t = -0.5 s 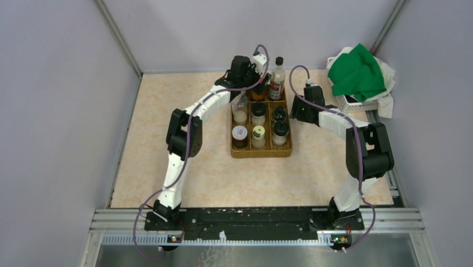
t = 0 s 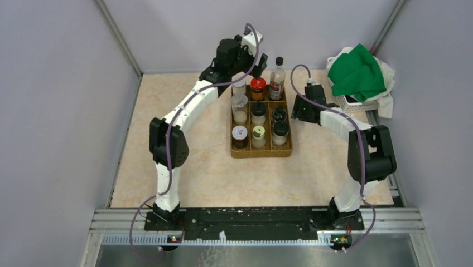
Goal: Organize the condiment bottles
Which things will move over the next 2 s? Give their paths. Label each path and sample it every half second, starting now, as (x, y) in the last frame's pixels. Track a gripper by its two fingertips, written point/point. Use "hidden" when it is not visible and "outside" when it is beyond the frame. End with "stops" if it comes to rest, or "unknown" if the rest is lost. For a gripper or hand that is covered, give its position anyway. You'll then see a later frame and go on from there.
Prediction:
robot's left gripper: (249, 53)/(266, 65) (229, 67)/(249, 77) (210, 99)/(232, 107) (199, 123)/(221, 130) (188, 122)/(211, 127)
robot's right gripper: (293, 115)/(304, 118) (300, 101)/(313, 104) (292, 126)/(304, 126) (298, 140)/(313, 140) (307, 133)/(330, 133)

